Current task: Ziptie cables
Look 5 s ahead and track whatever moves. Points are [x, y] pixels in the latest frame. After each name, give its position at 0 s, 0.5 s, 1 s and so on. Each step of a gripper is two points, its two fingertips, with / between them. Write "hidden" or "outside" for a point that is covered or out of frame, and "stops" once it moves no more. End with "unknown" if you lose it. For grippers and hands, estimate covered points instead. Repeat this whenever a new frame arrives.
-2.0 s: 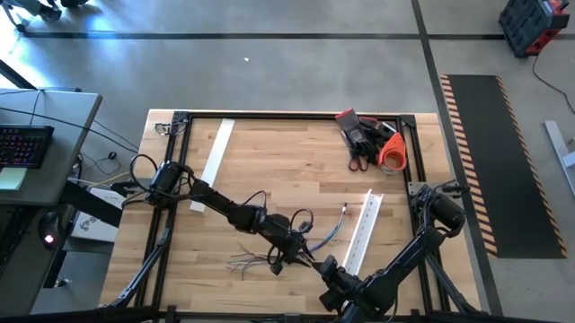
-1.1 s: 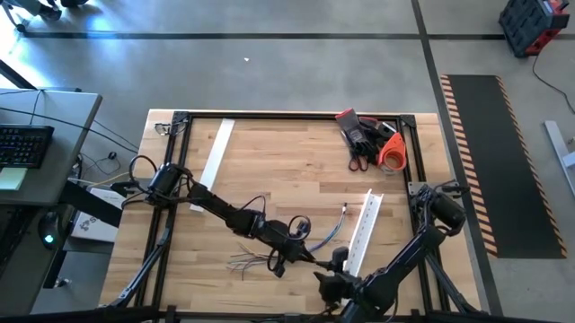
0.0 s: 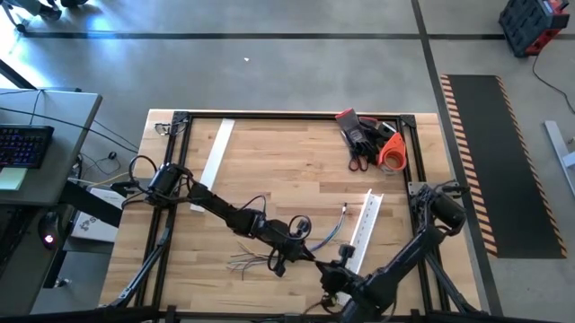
black zip tie: [314, 261] [327, 266] [323, 261] [322, 260] [322, 261] [327, 263] [334, 266] stops
robot's left gripper: [314, 260]/[314, 260] [311, 254]/[311, 255] [310, 252]/[310, 252] [310, 253]/[310, 254] [310, 254]/[309, 254] [310, 251]/[310, 252] [308, 247]/[308, 248] [308, 240]/[306, 244] [303, 241]/[300, 251] stops
robot's right gripper: [318, 264]/[318, 264] [354, 278]/[354, 277] [349, 281]/[350, 280] [315, 262]/[320, 251] [314, 257]/[314, 256] [336, 268]/[336, 268] [370, 290]/[370, 290] [365, 286]/[366, 285] [342, 278]/[345, 267] [311, 256]/[315, 246] [312, 252]/[312, 251]

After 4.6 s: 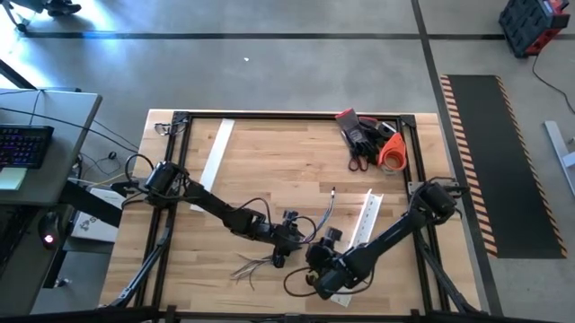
robot's right gripper: [309, 254]/[313, 245] [313, 252]/[313, 252] [315, 252]/[315, 252] [315, 254]/[315, 253] [313, 256]/[315, 248] [317, 250]/[317, 250] [328, 260]/[328, 260] [328, 263]/[329, 259] [356, 251]/[356, 239] [349, 257]/[349, 246] [350, 259]/[350, 249]

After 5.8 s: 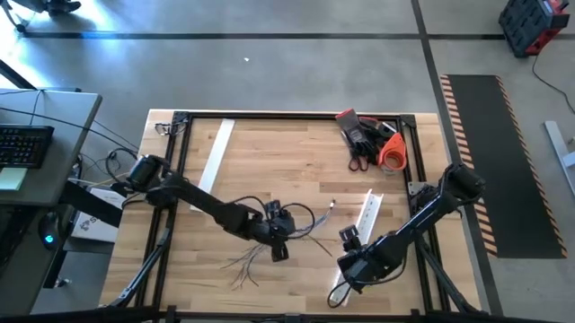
multicolored cable bundle: [280, 240] [273, 228] [266, 216] [263, 212] [264, 213] [268, 223] [271, 228] [293, 244] [311, 253] [313, 256] [303, 247]
black zip tie: [327, 251] [309, 241] [290, 231] [284, 233] [284, 234] [277, 247] [280, 262] [293, 274] [305, 287] [308, 289] [300, 283]
white slotted cable duct: [357, 249] [335, 239] [314, 230] [305, 226] stops
robot's left gripper: [293, 230]/[293, 230] [284, 213]/[284, 213] [277, 206]/[277, 207] [277, 208]/[277, 208] [277, 212]/[277, 213] [276, 222]/[276, 223] [276, 227]/[276, 228] [270, 249]/[268, 262] [288, 252]/[284, 265] [311, 260]/[304, 274] [297, 265]/[297, 265]
robot's right gripper: [349, 259]/[345, 251] [319, 246]/[319, 245] [290, 219]/[290, 219] [289, 227]/[288, 217] [314, 248]/[314, 236] [307, 220]/[308, 209] [312, 212]/[312, 211] [327, 213]/[327, 213] [338, 228]/[338, 228] [339, 232]/[339, 232] [343, 233]/[343, 233]

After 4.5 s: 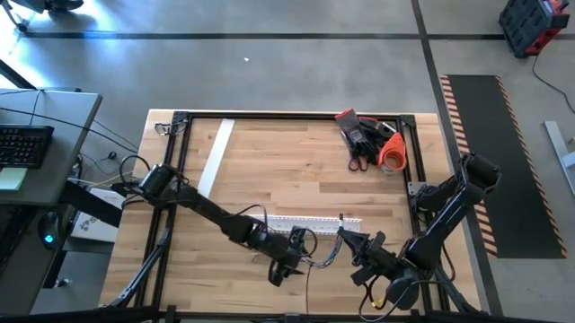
multicolored cable bundle: [313, 256] [303, 247] [293, 234] [285, 213] [288, 219] [289, 220] [294, 226] [295, 231] [300, 231] [311, 232] [315, 232]
black zip tie: [308, 289] [300, 283] [292, 273] [288, 253] [292, 259] [296, 261] [292, 266] [291, 265] [296, 266] [305, 267] [309, 265]
white slotted cable duct: [305, 225] [305, 225] [305, 225] [305, 225] [304, 227] [304, 229] [305, 231] [306, 232] [311, 232] [320, 234] [324, 235]
robot's left gripper: [311, 260]/[304, 274] [297, 265]/[297, 265] [256, 222]/[256, 222] [249, 210]/[249, 210] [248, 220]/[248, 220] [241, 220]/[239, 224] [245, 221]/[244, 227] [280, 238]/[279, 245] [276, 241]/[276, 245] [271, 235]/[271, 235] [265, 230]/[265, 230]
robot's right gripper: [339, 232]/[339, 232] [343, 233]/[343, 233] [336, 219]/[336, 219] [340, 200]/[340, 200] [341, 206]/[341, 206] [344, 206]/[344, 206] [345, 208]/[345, 208] [342, 213]/[342, 213] [348, 221]/[348, 221] [360, 228]/[360, 228] [364, 225]/[364, 225]

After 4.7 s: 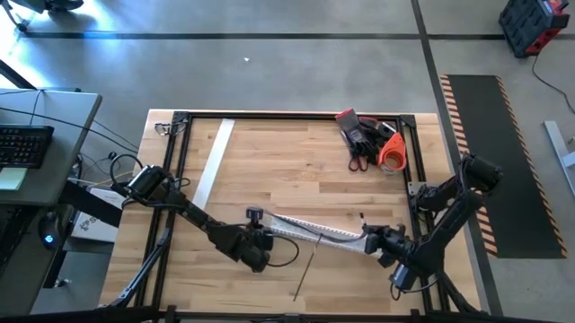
black zip tie: [308, 266] [309, 264] [309, 262] [310, 259] [303, 255] [297, 251] [291, 255] [285, 261] [279, 267] [278, 271] [277, 275]
white slotted cable duct: [323, 235] [325, 234] [326, 234] [327, 233] [326, 234] [325, 235] [324, 236] [323, 237] [322, 239] [324, 246] [325, 254]
robot's left gripper: [265, 228]/[265, 228] [278, 237]/[278, 240] [281, 229]/[280, 234] [285, 227]/[283, 234] [282, 222]/[280, 230] [276, 229]/[276, 229] [271, 231]/[271, 231] [277, 237]/[275, 242] [265, 226]/[263, 235] [272, 228]/[271, 237] [278, 233]/[277, 236]
robot's right gripper: [364, 227]/[364, 227] [363, 225]/[363, 225] [362, 224]/[362, 225] [358, 225]/[358, 225] [355, 225]/[355, 225] [336, 221]/[336, 221] [350, 205]/[350, 205] [348, 198]/[348, 198] [344, 200]/[344, 200] [344, 200]/[344, 200] [341, 205]/[341, 205]

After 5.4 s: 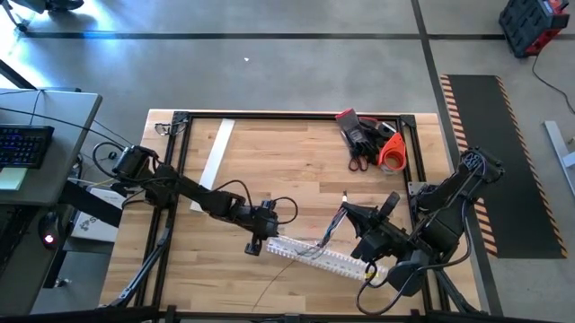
multicolored cable bundle: [325, 235] [321, 232] [316, 231] [311, 234] [309, 238] [298, 240] [301, 246] [309, 258] [314, 262] [321, 266] [320, 265]
black zip tie: [276, 278] [274, 277] [273, 279] [277, 279] [285, 277] [286, 276] [290, 278] [291, 286] [290, 285] [308, 292] [309, 291]
robot's left gripper: [278, 236]/[278, 236] [277, 224]/[275, 232] [301, 223]/[298, 235] [315, 242]/[307, 257] [319, 245]/[317, 250] [277, 237]/[277, 237] [267, 237]/[267, 237] [259, 226]/[258, 228] [276, 237]/[274, 242] [283, 244]/[281, 249] [283, 247]/[281, 252]
robot's right gripper: [341, 206]/[341, 206] [338, 204]/[338, 204] [323, 204]/[323, 204] [323, 202]/[323, 202] [331, 205]/[331, 205] [344, 228]/[344, 228] [357, 253]/[357, 253] [365, 273]/[365, 273] [371, 283]/[371, 283] [386, 296]/[386, 296] [381, 291]/[382, 287]

